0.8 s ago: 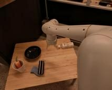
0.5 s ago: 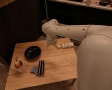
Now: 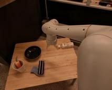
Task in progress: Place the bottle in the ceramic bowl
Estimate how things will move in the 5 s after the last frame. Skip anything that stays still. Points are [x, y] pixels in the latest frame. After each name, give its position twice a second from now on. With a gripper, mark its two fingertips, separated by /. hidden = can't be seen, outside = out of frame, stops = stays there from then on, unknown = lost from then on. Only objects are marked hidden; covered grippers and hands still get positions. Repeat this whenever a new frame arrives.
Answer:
robot's right gripper: [47, 48]/[57, 48] [47, 48]/[57, 48] [47, 48]/[57, 48] [47, 48]/[57, 48] [51, 46]/[61, 48] [62, 45]/[70, 50] [65, 43]/[72, 48] [66, 41]/[72, 46] [63, 40]/[69, 45] [62, 40]/[68, 45] [62, 42]/[67, 47]

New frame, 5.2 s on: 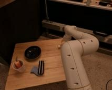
clear plastic bottle with white cap: [66, 46] [67, 45] [66, 45] [63, 42] [56, 37] [43, 40] [37, 42] [36, 45] [34, 48] [34, 51] [35, 51]
robot's right gripper: [62, 42]/[67, 47] [63, 45]/[64, 46] [62, 46]/[63, 46] [61, 43]/[61, 43] [54, 40]/[54, 40] [43, 43]/[44, 43] [33, 45]/[33, 45] [32, 46]/[33, 46] [35, 50]/[36, 50] [36, 53]/[37, 53] [33, 53]/[41, 54]

